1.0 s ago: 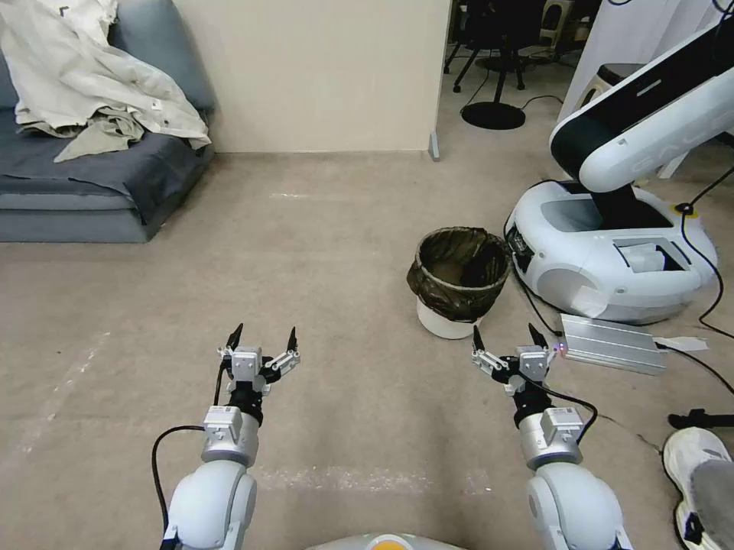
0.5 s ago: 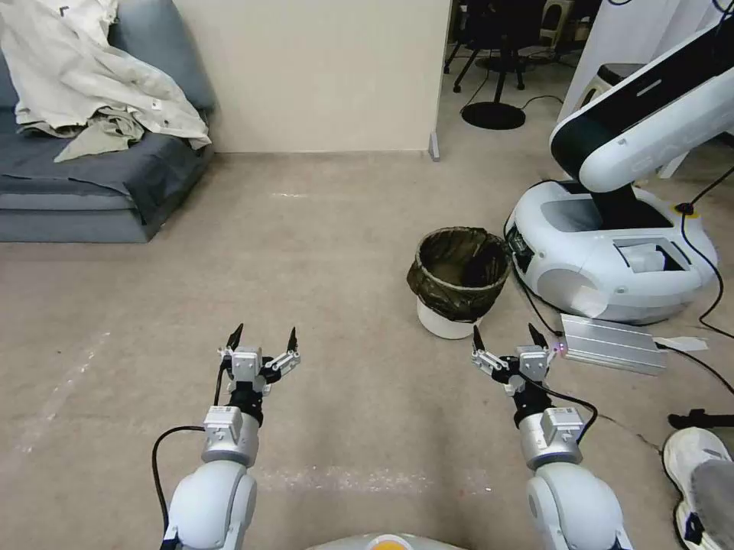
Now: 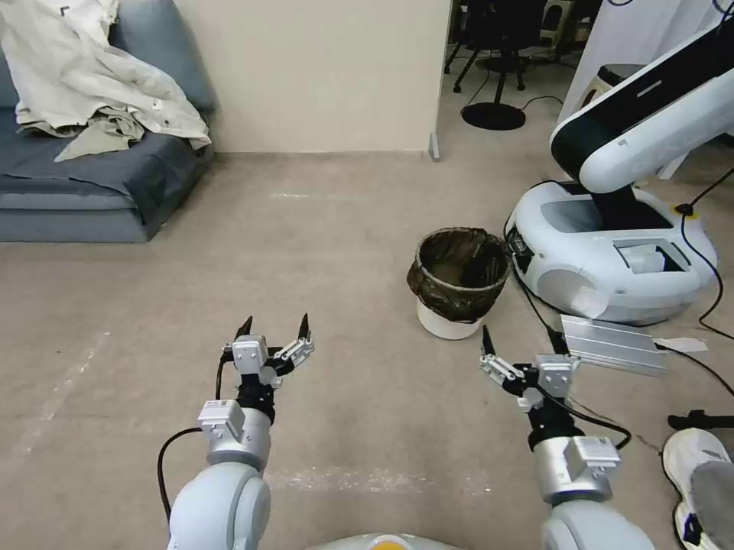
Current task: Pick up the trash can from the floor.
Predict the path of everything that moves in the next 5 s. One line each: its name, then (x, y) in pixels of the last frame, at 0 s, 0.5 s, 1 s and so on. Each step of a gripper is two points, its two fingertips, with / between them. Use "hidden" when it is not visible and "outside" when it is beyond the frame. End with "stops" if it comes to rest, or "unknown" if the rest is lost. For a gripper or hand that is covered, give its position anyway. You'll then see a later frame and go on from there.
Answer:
white trash can with black liner: (458, 282) (458, 282) (426, 278) (401, 276) (385, 275) (387, 295) (390, 321) (392, 346) (396, 371) stops
robot's left gripper: (253, 316)/(308, 312) (254, 317)/(307, 314) (254, 317)/(307, 314) (254, 317)/(307, 314) (253, 316)/(306, 313) (254, 318)/(307, 315) (255, 317)/(308, 315) (256, 318)/(309, 315) (258, 318)/(310, 316) (268, 305)/(321, 305) (305, 301)/(355, 306)

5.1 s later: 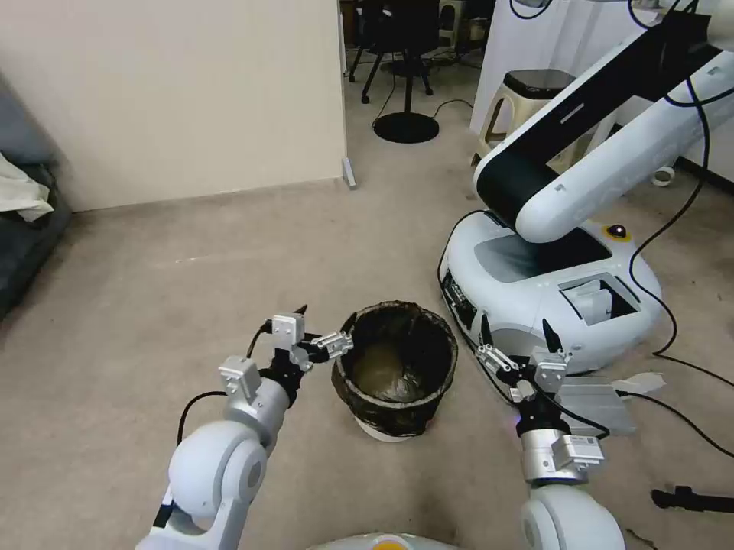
white trash can with black liner: (395, 370) (395, 370) (395, 370) (395, 370) (395, 370) (393, 371) (389, 371) (383, 368) (372, 355) (361, 338) (357, 333)
robot's left gripper: (310, 306)/(358, 313) (308, 321)/(354, 329) (328, 335)/(371, 345) (337, 338)/(378, 347) (338, 339)/(378, 347) (340, 338)/(374, 345) (338, 345)/(351, 347) (333, 349)/(337, 350) (318, 332)/(319, 332) (308, 308)/(309, 308) (301, 305)/(302, 305)

